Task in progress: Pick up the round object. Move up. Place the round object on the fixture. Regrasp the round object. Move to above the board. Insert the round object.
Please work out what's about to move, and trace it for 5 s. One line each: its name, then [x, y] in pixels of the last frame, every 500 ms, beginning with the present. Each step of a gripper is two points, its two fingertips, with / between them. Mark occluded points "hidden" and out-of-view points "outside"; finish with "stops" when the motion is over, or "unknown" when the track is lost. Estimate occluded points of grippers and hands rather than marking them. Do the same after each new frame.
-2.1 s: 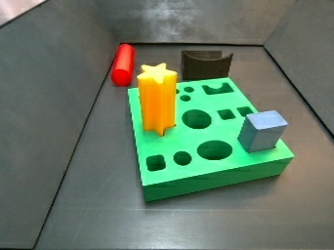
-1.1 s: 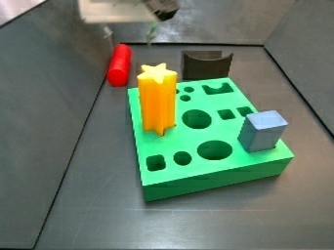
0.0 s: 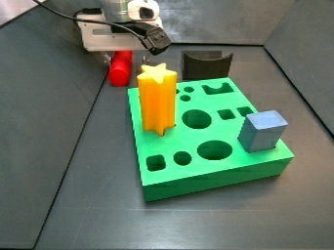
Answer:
red cylinder: [121, 65] [126, 66] [126, 65] [125, 59] [123, 42] [122, 25] [117, 4] [124, 2] [135, 0] [153, 0] [170, 0]
gripper: [144, 71]/[115, 72] [135, 72]/[122, 73] [135, 72]/[122, 72] [134, 66]/[121, 67] [134, 52]/[120, 53] [133, 34]/[118, 35] [130, 12]/[114, 13] [135, 5]/[119, 6] [150, 6]/[134, 6] [165, 6]/[149, 6] [182, 6]/[166, 7]

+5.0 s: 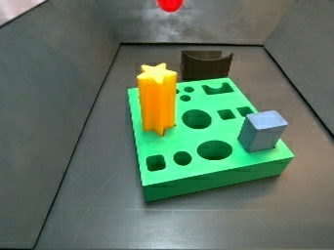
red cylinder: [170, 0] [186, 0] [201, 0] [208, 7] [209, 27] [209, 40] [210, 44] [210, 48] stops
gripper: [182, 6]/[166, 7] [197, 6]/[180, 8] [211, 6]/[194, 7] [221, 12]/[205, 13] [217, 39]/[202, 39] [216, 58]/[202, 57] [223, 58]/[196, 58] [230, 42]/[197, 41] [236, 16]/[200, 15] outside outside

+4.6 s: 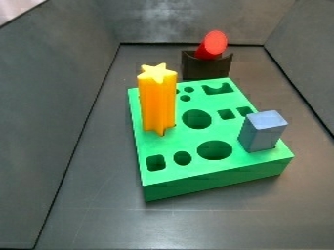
red cylinder: [210, 49] [210, 49] [210, 49] [210, 49] [210, 49] [210, 49] [210, 49] [209, 48] [208, 47] [213, 29] [220, 1]
gripper: outside outside outside outside outside outside outside [231, 29]/[196, 28] [221, 50]/[202, 50] [223, 32]/[208, 34] outside/[212, 0]

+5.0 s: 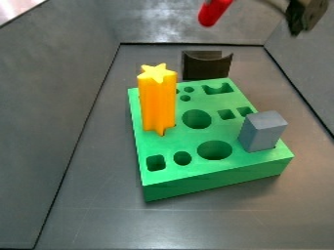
red cylinder: [220, 1] hidden hidden [170, 0] [179, 3] [192, 8] [204, 12] [206, 35] [205, 62] [206, 80] [206, 91]
gripper: outside/[212, 0] outside outside outside outside outside outside [232, 2]/outside [222, 48]/[199, 40] [222, 67]/[204, 57] [222, 78]/[207, 67]

